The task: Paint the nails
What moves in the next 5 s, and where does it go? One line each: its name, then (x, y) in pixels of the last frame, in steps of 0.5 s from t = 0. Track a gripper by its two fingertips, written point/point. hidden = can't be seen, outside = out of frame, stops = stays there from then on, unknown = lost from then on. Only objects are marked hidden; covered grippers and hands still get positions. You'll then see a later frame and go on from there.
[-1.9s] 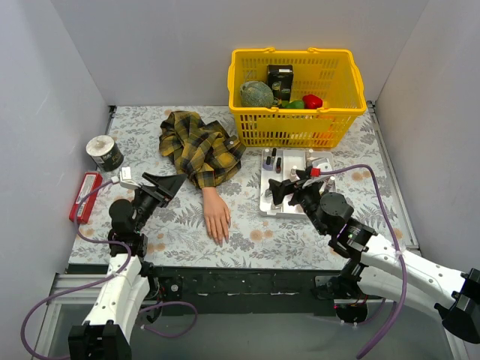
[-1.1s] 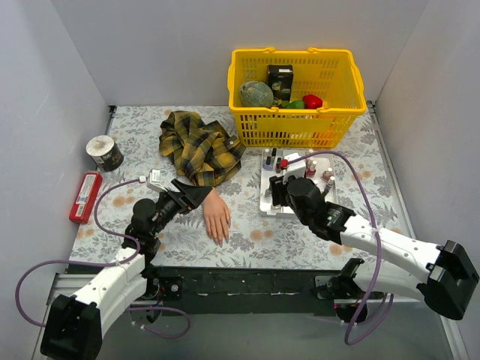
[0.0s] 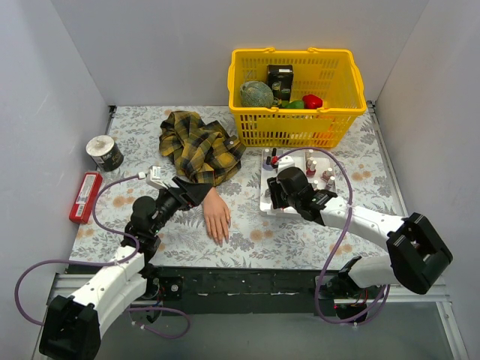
robot's right gripper: (272, 197)/(282, 193) (275, 196)/(279, 195) (269, 200)/(284, 194) (268, 203)/(281, 198) (267, 205)/(279, 200) (269, 205)/(279, 201) (271, 203)/(279, 199) (263, 205)/(271, 200) (247, 225)/(253, 217) (246, 230)/(253, 222) (242, 232)/(254, 218)

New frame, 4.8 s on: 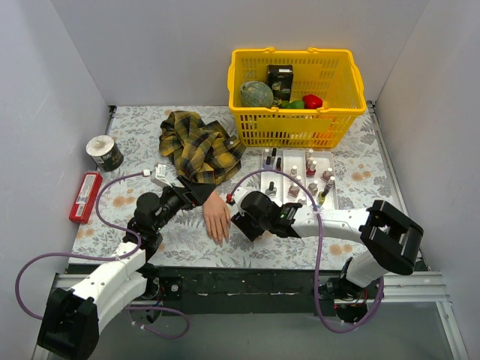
robot's left gripper: (202, 189)/(215, 184) (202, 188)/(215, 184) (205, 193)/(221, 195) (222, 216)/(240, 225) (229, 226)/(244, 238) (237, 224)/(250, 237) (242, 225)/(252, 235) (247, 227)/(251, 231) (250, 227)/(254, 232) stops
robot's right gripper: (244, 232)/(253, 220) (241, 227)/(253, 212) (248, 222)/(259, 208) (264, 204)/(277, 196) (261, 210)/(272, 201) (260, 211)/(271, 202) (260, 211)/(271, 203) (260, 212)/(271, 203) (263, 214)/(272, 207) (260, 223)/(269, 215) (257, 224)/(266, 216)

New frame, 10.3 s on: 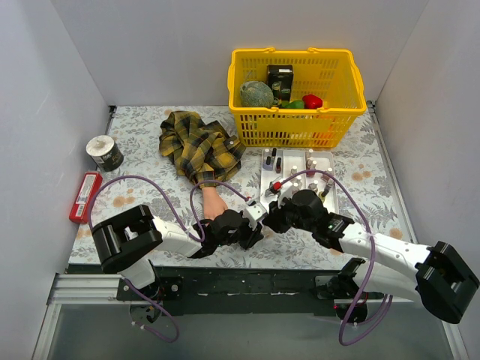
robot's left gripper: (260, 232)/(263, 237) (259, 232)/(263, 237) (259, 232)/(263, 237) (259, 231)/(263, 236) (261, 223)/(265, 228) (258, 220)/(266, 229) (248, 218)/(259, 229) (231, 208)/(248, 219) (199, 195)/(223, 194) (195, 209)/(212, 199) (198, 204)/(215, 194)
robot's right gripper: (263, 219)/(266, 217) (266, 218)/(268, 216) (267, 212)/(269, 210) (267, 215)/(270, 213) (282, 203)/(285, 202) (284, 203)/(287, 201) (285, 202)/(288, 201) (283, 204)/(286, 203) (281, 205)/(284, 204) (275, 211)/(278, 209) (271, 216)/(274, 214)

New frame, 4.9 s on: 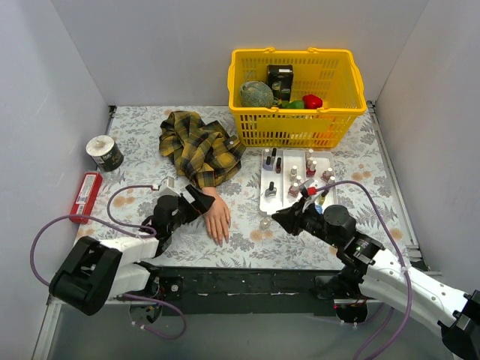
mannequin hand: (216, 214) (216, 214) (217, 213) (222, 212) (222, 219) (221, 225) stops
robot's left gripper: (197, 208)/(213, 198) (203, 194)/(218, 183) (209, 188)/(219, 179) (214, 186)/(217, 182) (214, 193)/(216, 190) (213, 202)/(215, 198) stops
robot's right gripper: (273, 214)/(275, 212) (260, 203)/(262, 201) (255, 205)/(257, 203) (253, 206)/(255, 204) (249, 210)/(251, 207) (244, 224)/(246, 222) (241, 240)/(242, 237) (233, 244)/(234, 240) stops

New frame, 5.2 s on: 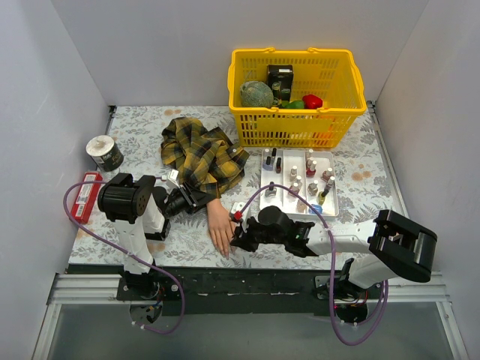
robot's right gripper: (230, 242)/(231, 239) (230, 245)/(231, 242) (230, 246)/(231, 243) (230, 248)/(231, 245) (231, 250)/(231, 247) (234, 240)/(236, 237) (236, 232)/(238, 229) (234, 227)/(235, 224) stops

